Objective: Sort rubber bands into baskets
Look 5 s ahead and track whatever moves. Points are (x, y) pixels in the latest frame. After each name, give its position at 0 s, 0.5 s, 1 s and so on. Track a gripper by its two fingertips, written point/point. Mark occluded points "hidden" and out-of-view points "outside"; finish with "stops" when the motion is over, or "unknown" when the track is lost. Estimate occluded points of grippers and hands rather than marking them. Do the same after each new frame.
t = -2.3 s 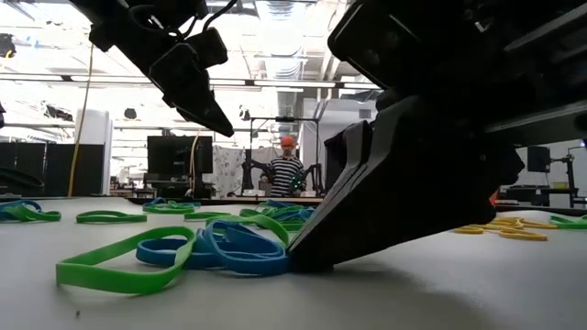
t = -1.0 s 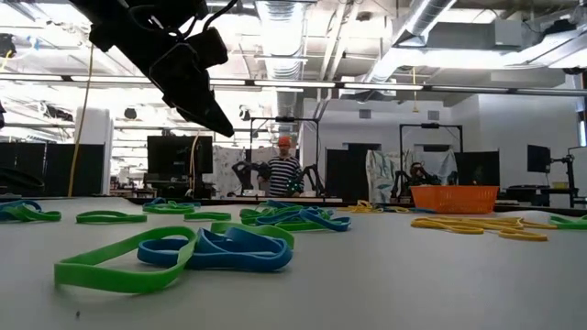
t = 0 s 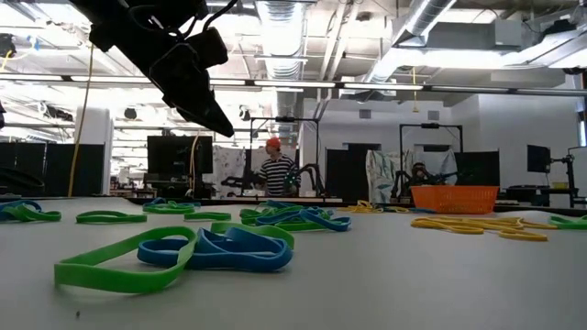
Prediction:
blue rubber band: (216, 254) (216, 254) (216, 254) (216, 254) (216, 254) (216, 254) (216, 254) (216, 254) (214, 254) (212, 256) (255, 177)
blue rubber band: (240, 245) (240, 245) (240, 245) (240, 245) (240, 245) (240, 245) (240, 245) (240, 245) (239, 245) (237, 243) (252, 164)
green rubber band: (126, 260) (126, 260) (126, 260) (126, 260) (126, 260) (126, 260) (126, 260) (126, 260) (125, 260) (122, 261) (187, 263)
robot's right gripper: outside outside outside outside outside outside/(525, 37) (423, 155)/(380, 171) (303, 230)/(291, 230) (286, 217)/(277, 223) (254, 267)/(249, 262) (295, 127)/(295, 127)

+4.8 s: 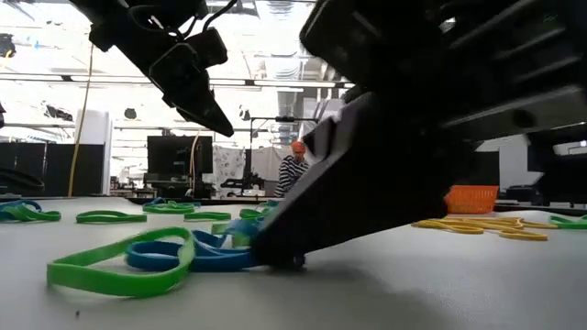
blue rubber band: (214, 256) (316, 60) (363, 128) (409, 197) (450, 250) (464, 241) (507, 220) hidden hidden hidden hidden
blue rubber band: (238, 239) (273, 50) (279, 116) (284, 181) (288, 234) stops
green rubber band: (120, 262) (287, 265) (289, 267) (291, 269) stops
robot's right gripper: (272, 253)/(272, 252) (326, 65)/(324, 66) (337, 112)/(334, 110) (447, 221)/(427, 214) (465, 245)/(448, 241) (472, 246)/(472, 246) (478, 179)/(478, 179) outside outside outside outside

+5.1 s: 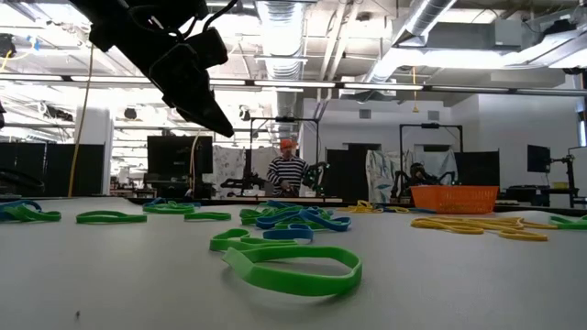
blue rubber band: (288, 234) (288, 234) (288, 234) (288, 234) (288, 234) (288, 234) (288, 234) (290, 232) (293, 230) (433, 168) hidden
robot's right gripper: outside outside outside (531, 138)/(496, 128) (392, 166)/(375, 160) (326, 154)/(317, 157) (290, 210)/(282, 207) (294, 248)/(287, 241) (294, 248)/(293, 247) (428, 149)/(427, 149) outside

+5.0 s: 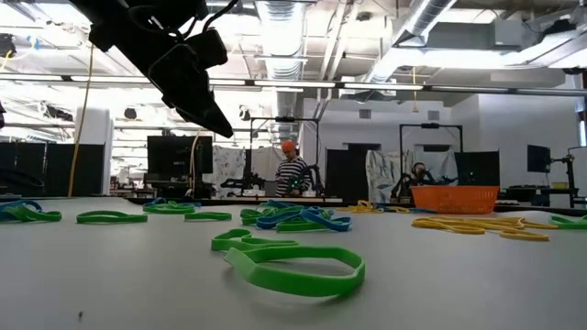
green rubber band: (573, 222) (573, 222) (573, 222) (573, 222) (573, 222) (573, 222) (573, 222) (573, 222) (575, 223) (575, 217) (556, 191)
robot's left gripper: (231, 135)/(230, 131) (231, 135)/(230, 131) (231, 135)/(230, 131) (231, 135)/(230, 131) (231, 135)/(230, 131) (232, 134)/(233, 127) (260, 127)/(258, 112) (278, 181)/(276, 168) (302, 153)/(299, 137) stops
robot's right gripper: outside outside outside outside outside outside (538, 150)/(537, 139) (529, 195)/(540, 187) (548, 222)/(563, 219) (556, 231)/(556, 231) (522, 175)/(522, 175)

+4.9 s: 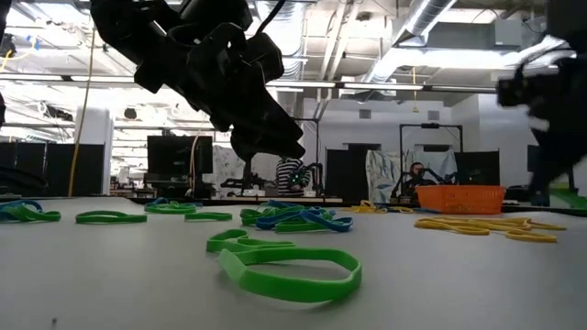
green rubber band: (569, 196) (504, 171) (464, 164) hidden hidden hidden hidden hidden hidden hidden hidden
robot's left gripper: (303, 153)/(300, 137) (312, 140)/(311, 124) (313, 139)/(310, 124) (314, 138)/(310, 127) (314, 138)/(310, 128) (314, 139)/(310, 129) (314, 139)/(310, 129) (314, 139)/(311, 130) (313, 140)/(309, 131) (313, 141)/(309, 132) (316, 136)/(312, 127)
robot's right gripper: (535, 189)/(535, 189) (469, 151)/(469, 151) (441, 156)/(441, 156) (439, 174)/(439, 174) (440, 191)/(444, 189) (445, 170)/(458, 169) (491, 163)/(499, 166) (556, 187)/(562, 187) (571, 208)/(582, 206) (561, 218)/(576, 214) (582, 211)/outside

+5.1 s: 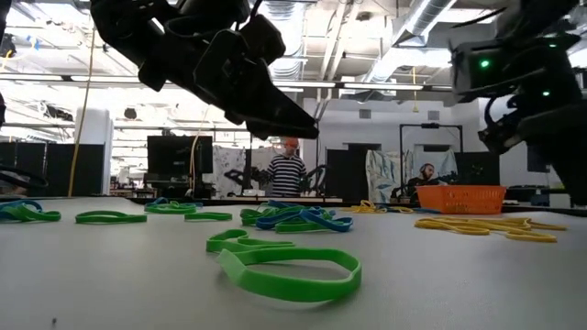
green rubber band: hidden hidden hidden hidden (509, 184) (467, 165) (453, 175) hidden hidden hidden hidden
robot's left gripper: (317, 133)/(313, 125) (319, 130)/(316, 121) (318, 132)/(314, 124) (318, 132)/(314, 124) (318, 132)/(314, 124) (318, 132)/(315, 124) (318, 133)/(314, 125) (315, 138)/(310, 131) (315, 138)/(310, 131) (315, 138)/(311, 131) (312, 144)/(312, 139)
robot's right gripper: outside outside outside outside (476, 150)/(476, 150) (448, 141)/(448, 141) (444, 167)/(444, 167) (448, 181)/(452, 180) (442, 160)/(455, 157) (415, 121)/(425, 125) (414, 78)/(413, 89)

